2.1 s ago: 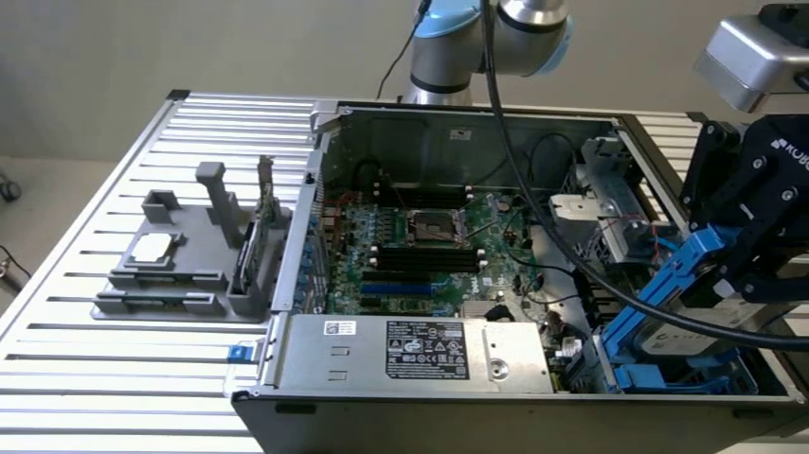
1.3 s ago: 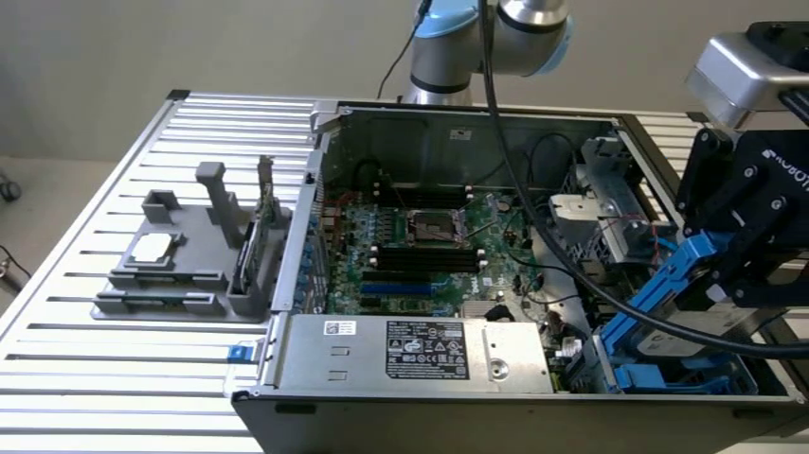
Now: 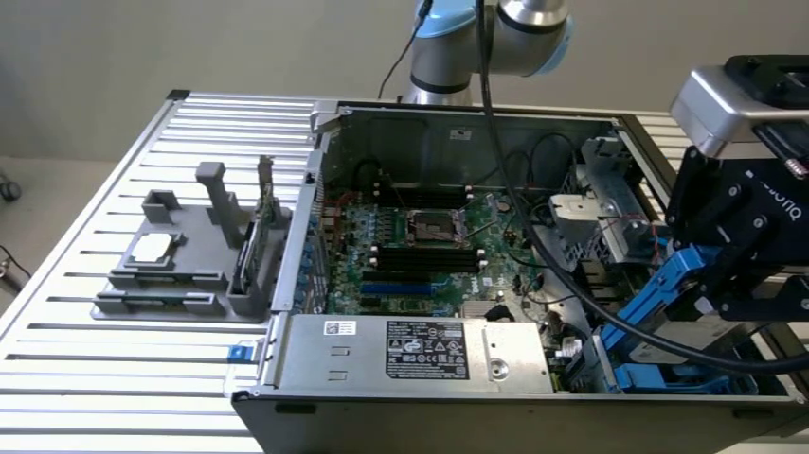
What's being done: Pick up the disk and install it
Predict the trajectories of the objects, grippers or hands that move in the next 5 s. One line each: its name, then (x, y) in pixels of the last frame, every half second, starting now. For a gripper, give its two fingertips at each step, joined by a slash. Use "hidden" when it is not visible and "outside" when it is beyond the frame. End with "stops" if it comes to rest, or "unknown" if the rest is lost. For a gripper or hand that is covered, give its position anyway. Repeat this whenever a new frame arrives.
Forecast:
hard disk in blue caddy: (667, 324) (656, 353) (651, 364) stops
gripper: (658, 296)/(670, 322) (653, 290)/(673, 332) (652, 291)/(672, 333) (651, 287)/(671, 328) (657, 290)/(670, 319) (669, 290)/(680, 313) (678, 288)/(691, 311) stops

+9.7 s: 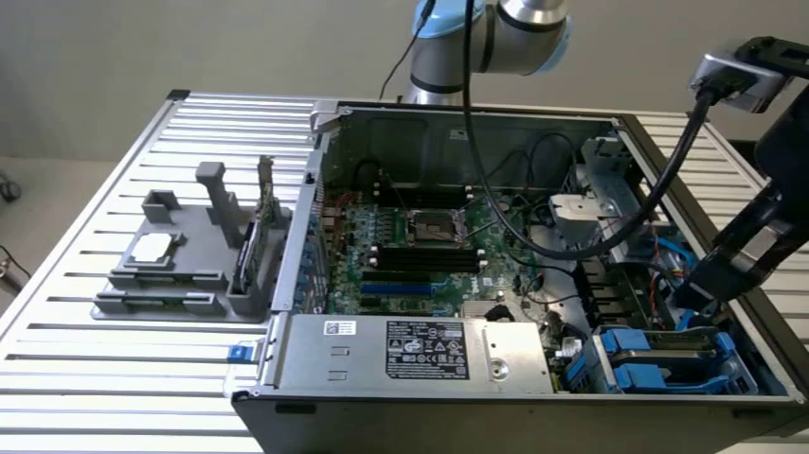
gripper: (691, 294)/(679, 309) (692, 296)/(678, 308) (693, 297)/(677, 308) (695, 299)/(677, 308) (696, 300)/(676, 308) (697, 302)/(676, 307) (700, 300)/(678, 305) (708, 293)/(685, 296) (714, 287)/(691, 290) (722, 287)/(698, 290) (724, 289)/(699, 291)

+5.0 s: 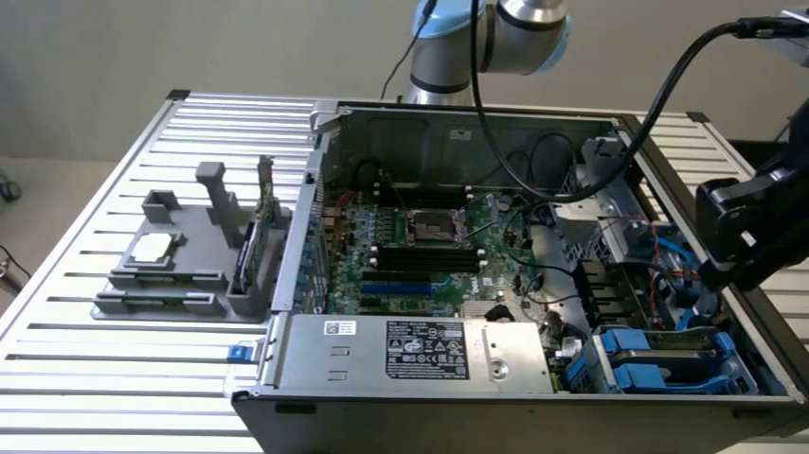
gripper: (724, 289)/(699, 291) (722, 294)/(696, 293) (719, 299)/(692, 297) (716, 304)/(689, 300) (713, 310)/(686, 304) (715, 311)/(688, 304) (721, 311)/(694, 304) (728, 312)/(701, 304) (725, 316)/(698, 307) (721, 321)/(694, 310) (718, 324)/(692, 312)

